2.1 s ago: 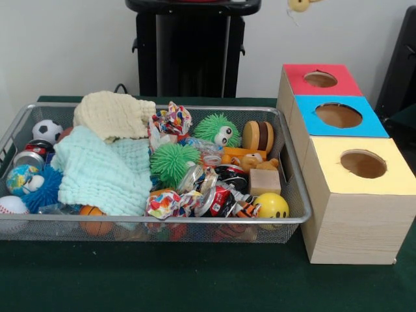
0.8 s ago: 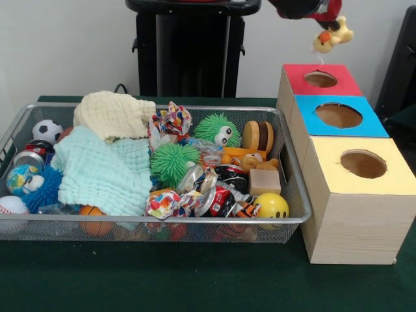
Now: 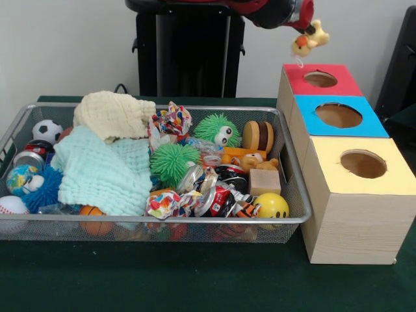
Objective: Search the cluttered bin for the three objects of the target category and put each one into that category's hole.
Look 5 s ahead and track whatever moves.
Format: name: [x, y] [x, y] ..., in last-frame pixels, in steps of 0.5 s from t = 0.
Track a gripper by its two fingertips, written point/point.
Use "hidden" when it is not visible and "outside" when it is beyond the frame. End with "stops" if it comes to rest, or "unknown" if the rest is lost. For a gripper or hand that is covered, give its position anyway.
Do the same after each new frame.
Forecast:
yellow plush duck: [309, 40] [324, 35] [339, 26] [339, 24] [331, 31] [330, 39] [328, 43] [329, 48] [337, 55] [340, 60] [344, 67]
gripper: [305, 32]/[305, 32] [320, 27]/[320, 27] [335, 16]/[335, 16] [329, 19]/[329, 19] [324, 25]/[324, 25] [323, 34]/[323, 34] [320, 39]/[320, 39] [322, 43]/[322, 43] [331, 49]/[331, 49] [332, 55]/[332, 55] [338, 62]/[338, 62]

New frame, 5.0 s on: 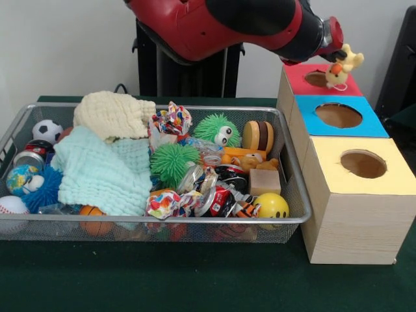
yellow plush duck: [343, 66] [352, 70] [362, 69] [365, 74] [355, 75] [344, 72] [340, 71] [337, 71] [334, 71] [331, 60] [330, 48]
gripper: [337, 60]/[337, 60] [346, 64]/[346, 64] [355, 60]/[355, 60] [358, 67]/[358, 67] [346, 72]/[346, 72] [330, 70]/[330, 70] [327, 68]/[327, 68] [326, 65]/[326, 65] [324, 65]/[324, 65] [321, 54]/[321, 54] [321, 39]/[321, 39]

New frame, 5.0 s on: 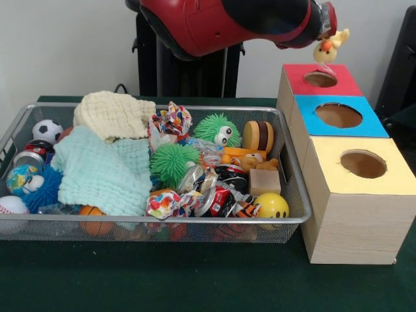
yellow plush duck: [330, 47] [327, 48] [328, 50] [330, 56] [332, 61] [332, 61] [328, 49] [324, 42] [320, 40] [316, 45] [324, 47]
gripper: [321, 39]/[321, 39] [319, 41]/[319, 41] [319, 39]/[319, 39] [321, 45]/[321, 45] [324, 54]/[324, 54] [325, 54]/[325, 54] [322, 44]/[322, 44] [317, 32]/[317, 32] [314, 32]/[314, 32] [309, 35]/[309, 35] [311, 42]/[311, 42]

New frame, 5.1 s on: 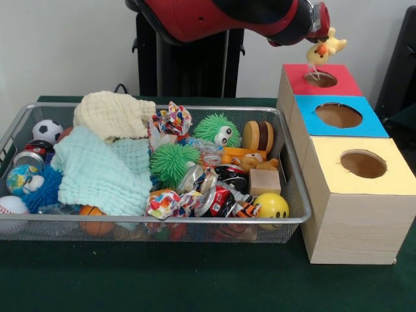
yellow plush duck: [326, 47] [337, 51] [344, 58] [338, 65] [331, 61] [329, 60] [328, 59] hidden hidden hidden hidden
gripper: [318, 41]/[318, 41] [332, 43]/[332, 43] [337, 52]/[337, 52] [329, 58]/[329, 58] [323, 54]/[323, 54] [322, 54]/[322, 54] [319, 50]/[318, 50] [323, 36]/[304, 42] [321, 36]/[302, 42] [304, 39]/[285, 44] [289, 51]/[269, 57]

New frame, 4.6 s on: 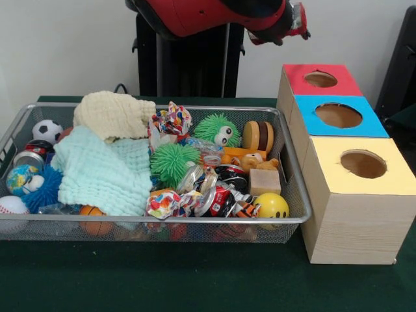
gripper: [300, 39]/[280, 44] [285, 66]/[265, 72] [283, 123]/[261, 128] [281, 133]/[258, 137] [267, 137]/[244, 141] [252, 152]/[229, 155] [250, 163]/[228, 167] [246, 165]/[224, 168] [248, 163]/[226, 166] [262, 156]/[240, 160] [280, 144]/[259, 149]

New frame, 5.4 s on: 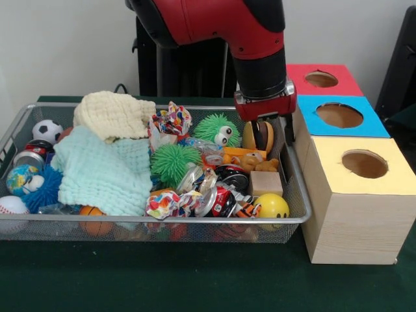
brown plush bear: [259, 165] [259, 165] [259, 165] [259, 165] [259, 165] [259, 165] [259, 166] [259, 168] [256, 165] [252, 147] [256, 120]
gripper: [284, 144]/[263, 148] [284, 143]/[262, 147] [281, 142]/[259, 146] [276, 141]/[255, 145] [271, 143]/[250, 147] [267, 154]/[246, 158] [266, 164]/[245, 167] [260, 169]/[245, 172] [246, 169]/[246, 169] [238, 148]/[238, 148] [245, 121]/[245, 121]

